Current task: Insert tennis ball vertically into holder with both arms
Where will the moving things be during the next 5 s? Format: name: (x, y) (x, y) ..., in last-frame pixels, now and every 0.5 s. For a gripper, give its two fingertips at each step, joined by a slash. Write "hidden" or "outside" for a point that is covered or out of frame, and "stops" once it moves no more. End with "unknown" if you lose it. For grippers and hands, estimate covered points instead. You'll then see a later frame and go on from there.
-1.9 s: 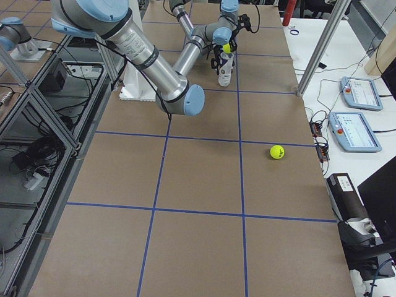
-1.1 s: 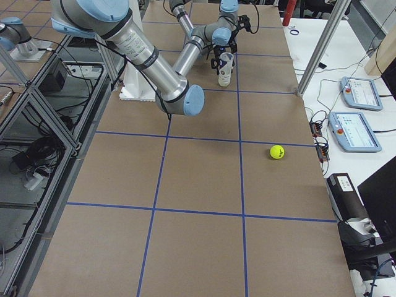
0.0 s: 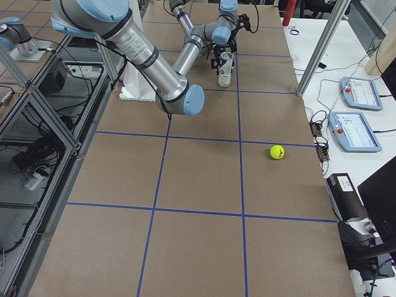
robot's right gripper: (228, 40)/(233, 52) (229, 38)/(233, 51) (241, 48)/(245, 61) (265, 75)/(269, 87) (282, 114)/(287, 127) (283, 133)/(289, 146) (278, 141)/(284, 152) (275, 145)/(281, 156) (273, 147)/(279, 158) (274, 146)/(279, 157) (279, 142)/(283, 150)

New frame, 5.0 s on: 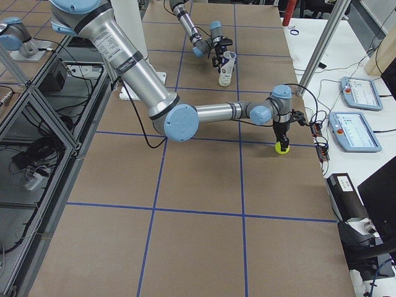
yellow tennis ball: (282, 147) (285, 117) (282, 90) (266, 72) (250, 54) (244, 49) (239, 48) (235, 49) (231, 50) (229, 58) (228, 66)
robot's right gripper: (279, 143)/(283, 151) (289, 116)/(293, 124) (276, 79)/(279, 88) (257, 60)/(260, 69) (246, 47)/(249, 56) (242, 44)/(245, 52) (235, 44)/(238, 53) (229, 46)/(232, 54) (229, 46)/(232, 54) (228, 44)/(232, 55) (227, 41)/(231, 53)

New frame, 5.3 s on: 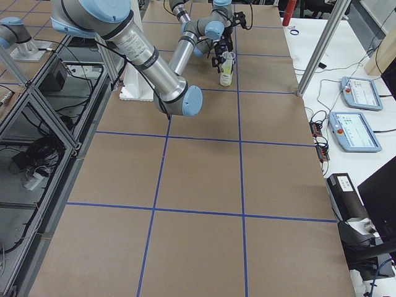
robot's left gripper: (232, 71)/(220, 73) (231, 68)/(218, 70) (231, 62)/(219, 64) (240, 49)/(228, 51) (258, 29)/(249, 34) (266, 19)/(260, 25) (262, 18)/(258, 25) (256, 6)/(253, 13) outside/(245, 5) outside/(236, 1) outside
robot's right gripper: (226, 39)/(230, 51) (226, 39)/(230, 51) (229, 41)/(233, 53) (237, 46)/(241, 59) (255, 70)/(258, 84) (269, 104)/(271, 119) (272, 127)/(274, 144) (262, 149)/(265, 167) (250, 177)/(255, 196) (233, 187)/(233, 208) (219, 185)/(217, 206)

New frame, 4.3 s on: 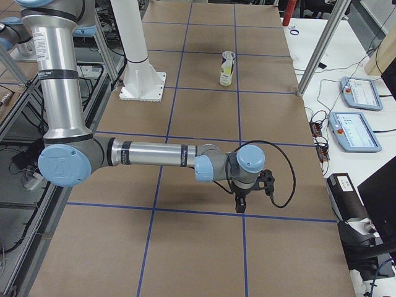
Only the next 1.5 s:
robot's left gripper: outside/(239, 3) outside outside outside
robot's right gripper: (237, 187)/(239, 208) (225, 185)/(224, 206) (217, 186)/(215, 208) (218, 185)/(217, 207)

